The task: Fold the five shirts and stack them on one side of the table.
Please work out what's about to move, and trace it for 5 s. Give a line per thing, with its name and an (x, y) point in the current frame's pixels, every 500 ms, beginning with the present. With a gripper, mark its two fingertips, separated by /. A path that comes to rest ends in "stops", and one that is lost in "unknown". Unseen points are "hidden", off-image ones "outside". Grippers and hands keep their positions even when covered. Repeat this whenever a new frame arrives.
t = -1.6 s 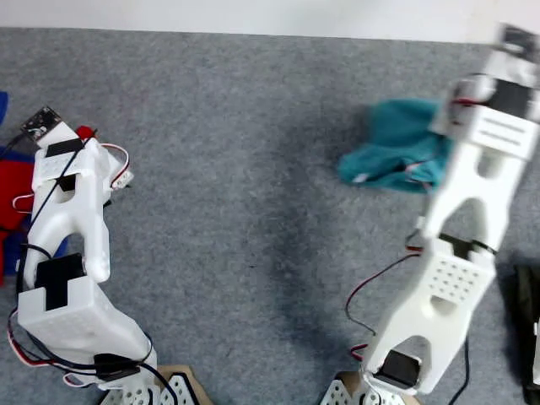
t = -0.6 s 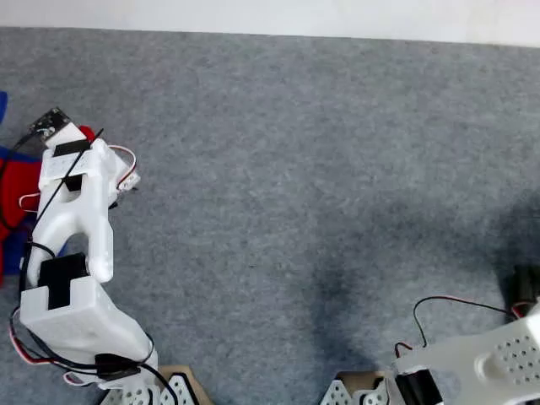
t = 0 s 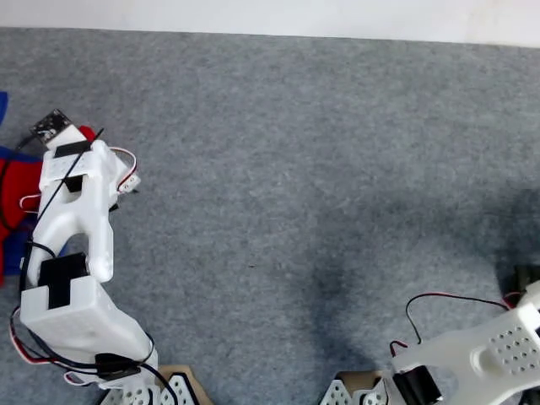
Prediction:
left gripper: (96, 208)/(111, 197) (98, 207)/(113, 197) (100, 207)/(116, 197) (100, 207)/(116, 197) (103, 206)/(118, 196) (101, 207)/(116, 198) (34, 222)/(47, 208) outside outside outside outside
right gripper: outside outside outside outside outside outside (432, 223)/(441, 225) (369, 228)/(377, 229) (326, 233)/(335, 232) stops

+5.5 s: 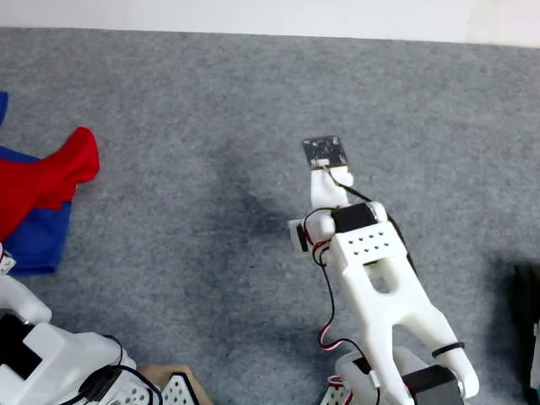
red T-shirt: (35, 182) (37, 187) (116, 186) (183, 191) (190, 195) (190, 195) (191, 193) (192, 191) (193, 186) (194, 178) (196, 172)
left gripper: outside (61, 235)/(67, 231) (216, 195)/(224, 194) (268, 181)/(312, 186) (118, 173)/(198, 166) (89, 265)/(138, 251) (82, 260)/(129, 244) (79, 250)/(124, 232) (81, 226)/(114, 211) (85, 192)/(99, 184) (96, 161)/(116, 145)
right gripper: (318, 240)/(327, 238) (316, 245)/(325, 243) (325, 240)/(334, 239) (336, 236)/(344, 236) stops

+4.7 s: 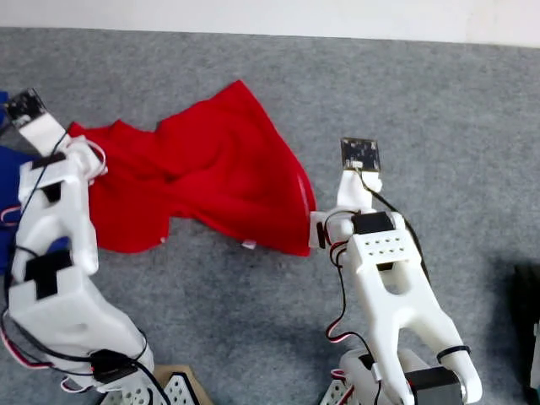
red T-shirt: (194, 175) (197, 170) (196, 165) (193, 165) (192, 165) (192, 165) (192, 165) (191, 166) stops
left gripper: (87, 178)/(94, 174) (102, 150)/(132, 126) (94, 138)/(140, 108) (60, 154)/(112, 137) (59, 181)/(102, 171) (71, 180)/(99, 175) (84, 171)/(97, 170) (87, 180)/(94, 178) (85, 193)/(92, 191) (81, 197)/(87, 196) (83, 200)/(90, 198)
right gripper: (336, 235)/(344, 235) (336, 235)/(344, 235) (336, 235)/(344, 235) (336, 235)/(344, 235) (336, 235)/(344, 235) (336, 235)/(344, 235) (336, 235)/(344, 235) (319, 243)/(333, 240) (287, 260)/(312, 250) (278, 262)/(299, 252) (285, 252)/(297, 248)

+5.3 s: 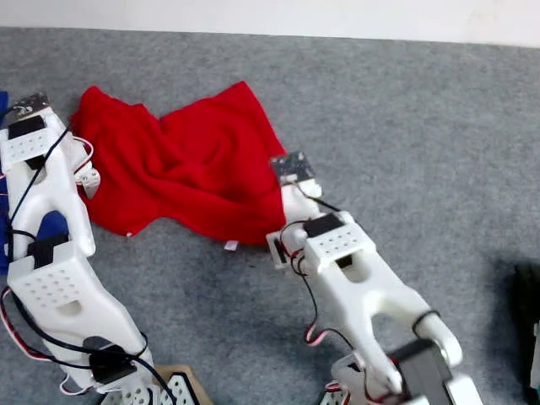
red T-shirt: (188, 166) (187, 168) (187, 168) (187, 168) (185, 162) (164, 156) (167, 166) (169, 176) (174, 173) (183, 139) (189, 119)
left gripper: (84, 200)/(90, 198) (85, 199)/(92, 197) (85, 199)/(92, 197) (86, 199)/(93, 197) (72, 164)/(79, 162) (21, 116)/(29, 112) (20, 91)/(29, 88) (20, 66)/(29, 63) (34, 43)/(43, 41) (56, 30)/(64, 30) outside
right gripper: (294, 242)/(309, 238) (294, 252)/(319, 245) (284, 258)/(307, 251) (285, 254)/(293, 251) (307, 218)/(315, 215) (316, 171)/(326, 168) (324, 143)/(334, 141) (332, 115)/(342, 113) (328, 87)/(337, 85) (321, 48)/(329, 47) (325, 41)/(334, 40)

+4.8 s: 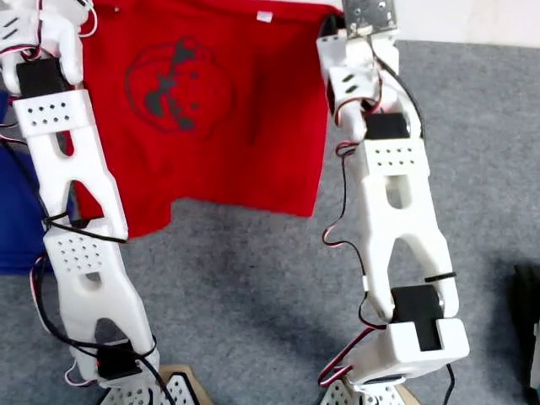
red T-shirt: (190, 107) (188, 136) (185, 154) (184, 160) stops
left gripper: outside (91, 111)/(98, 106) (79, 132)/(86, 129) (81, 167)/(89, 164) (92, 202)/(100, 200) (82, 220)/(114, 216) (60, 228)/(106, 226) (68, 239)/(100, 239) (82, 225)/(101, 224) (86, 195)/(99, 193) (92, 164)/(99, 161)
right gripper: (331, 15)/(340, 14) (317, 80)/(326, 79) (311, 130)/(318, 128) (307, 157)/(314, 155) (310, 180)/(317, 178) (313, 191)/(324, 188) (312, 192)/(333, 188) (310, 197)/(336, 192) (309, 201)/(335, 196) stops

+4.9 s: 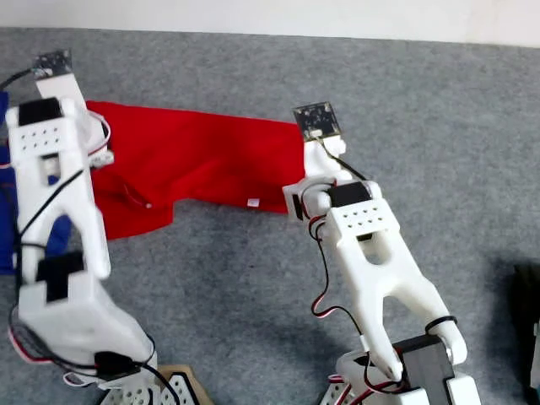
red T-shirt: (186, 164) (186, 164) (186, 164) (186, 164) (186, 164) (186, 164) (186, 164) (187, 162) (190, 159) (195, 155) (198, 154)
left gripper: (89, 170)/(97, 168) (100, 138)/(108, 134) (92, 139)/(129, 127) (85, 151)/(143, 132) (80, 199)/(127, 188) (81, 230)/(116, 223) (89, 231)/(107, 226) (92, 215)/(99, 213) (92, 184)/(99, 181) (106, 146)/(113, 143) (113, 129)/(135, 122)

